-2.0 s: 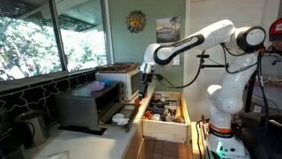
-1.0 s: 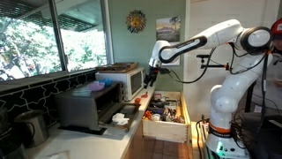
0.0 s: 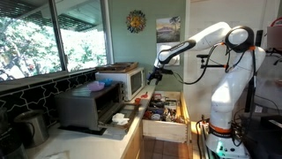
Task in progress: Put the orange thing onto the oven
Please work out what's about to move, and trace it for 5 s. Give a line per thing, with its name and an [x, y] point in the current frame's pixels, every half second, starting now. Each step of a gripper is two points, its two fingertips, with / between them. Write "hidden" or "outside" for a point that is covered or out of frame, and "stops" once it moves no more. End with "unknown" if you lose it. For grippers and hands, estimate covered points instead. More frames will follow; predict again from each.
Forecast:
small orange cup: [138, 101] [138, 101] [138, 101] [138, 101] [138, 101] [138, 101] [138, 101] [138, 101] [138, 101] [140, 100] [141, 96]
gripper: [156, 85]/[149, 85] [158, 89]/[150, 89] [158, 90]/[151, 89] [158, 90]/[151, 89] [157, 91]/[150, 90] [151, 95]/[145, 93] [150, 97]/[143, 95] [147, 100]/[141, 98] [144, 101]/[140, 100] [142, 101]/[141, 100] [143, 96]/[142, 96]

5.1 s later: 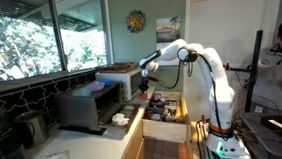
small orange cup: [141, 95] [144, 88] [144, 87] [135, 74] [127, 66] [125, 68] [123, 69] [121, 71] [117, 76] [115, 77] [115, 79]
gripper: [143, 95]/[142, 95] [145, 87]/[144, 87] [145, 87]/[144, 86] [134, 73]/[134, 73] [128, 62]/[127, 61] [129, 69]/[128, 69] [124, 69]/[123, 69] [123, 71]/[122, 71] [119, 75]/[118, 75] [117, 76]/[116, 76] [118, 76]/[114, 75]

